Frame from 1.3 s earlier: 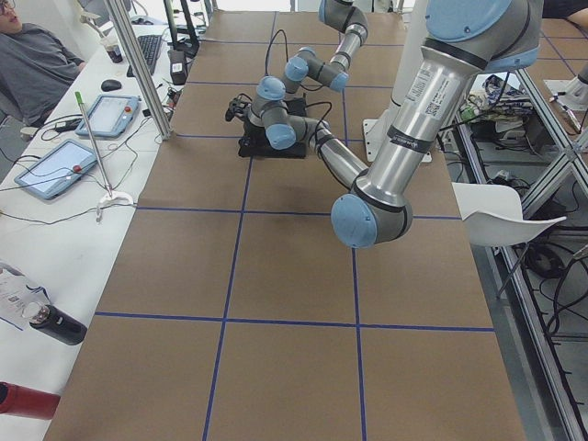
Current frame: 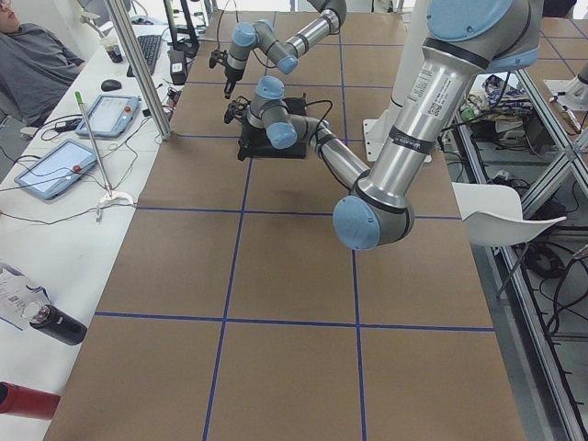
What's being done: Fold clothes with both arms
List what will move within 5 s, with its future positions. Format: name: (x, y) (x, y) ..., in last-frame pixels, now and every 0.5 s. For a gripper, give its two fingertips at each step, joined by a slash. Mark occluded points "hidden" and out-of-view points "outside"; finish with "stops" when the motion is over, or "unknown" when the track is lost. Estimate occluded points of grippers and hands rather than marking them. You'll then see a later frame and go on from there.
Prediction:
robot's left gripper: (241, 159)/(250, 143) (235, 179)/(246, 162) (227, 230)/(237, 209) (225, 288)/(240, 263) (252, 311)/(265, 282) (256, 311)/(268, 281) (260, 316)/(272, 286) (270, 327)/(280, 296) (279, 331)/(286, 299) stops
robot's right gripper: (229, 96)/(229, 96) (249, 55)/(249, 49) (273, 25)/(270, 15) (290, 10)/(291, 2) (294, 7)/outside stops

